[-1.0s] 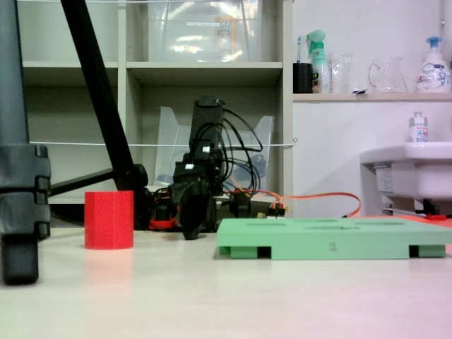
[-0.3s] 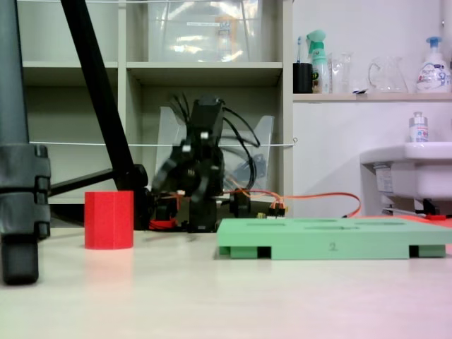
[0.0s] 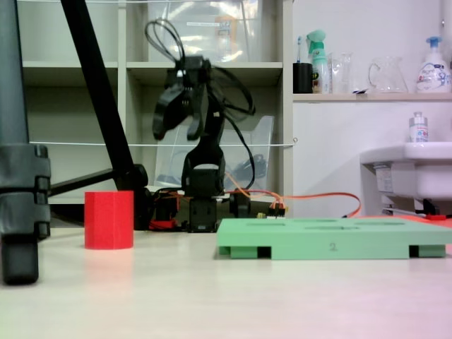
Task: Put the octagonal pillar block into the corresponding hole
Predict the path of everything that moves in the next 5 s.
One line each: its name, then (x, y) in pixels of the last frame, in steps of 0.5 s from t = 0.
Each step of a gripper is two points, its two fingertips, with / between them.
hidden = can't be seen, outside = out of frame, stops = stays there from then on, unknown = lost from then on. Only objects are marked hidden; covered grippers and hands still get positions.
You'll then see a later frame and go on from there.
red octagonal pillar block: (109, 220) (109, 220) (109, 220) (107, 220) (107, 218) (138, 184) (280, 157) (353, 164) (369, 188) (376, 195) (379, 198)
gripper: (162, 142)/(183, 142) (115, 151)/(160, 156) (87, 189)/(135, 192) (78, 214)/(125, 216) (81, 223)/(125, 224) (122, 171)/(163, 173) (261, 156)/(299, 148) (328, 166)/(367, 151) (345, 187)/(383, 174) (357, 188)/(393, 175) (360, 184)/(396, 173)

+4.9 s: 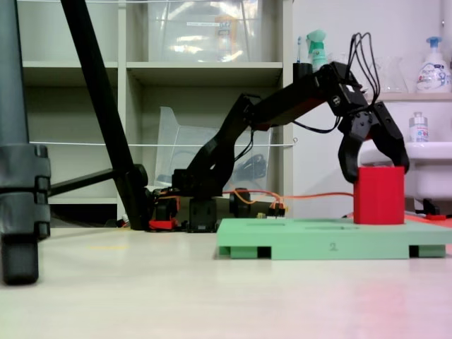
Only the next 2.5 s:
red octagonal pillar block: (379, 196) (380, 206) (381, 219) stops
gripper: (360, 184)/(396, 172) (360, 195)/(398, 181) (358, 214)/(402, 200) (290, 78)/(327, 74) (157, 109)/(182, 132) (185, 207)/(190, 229)

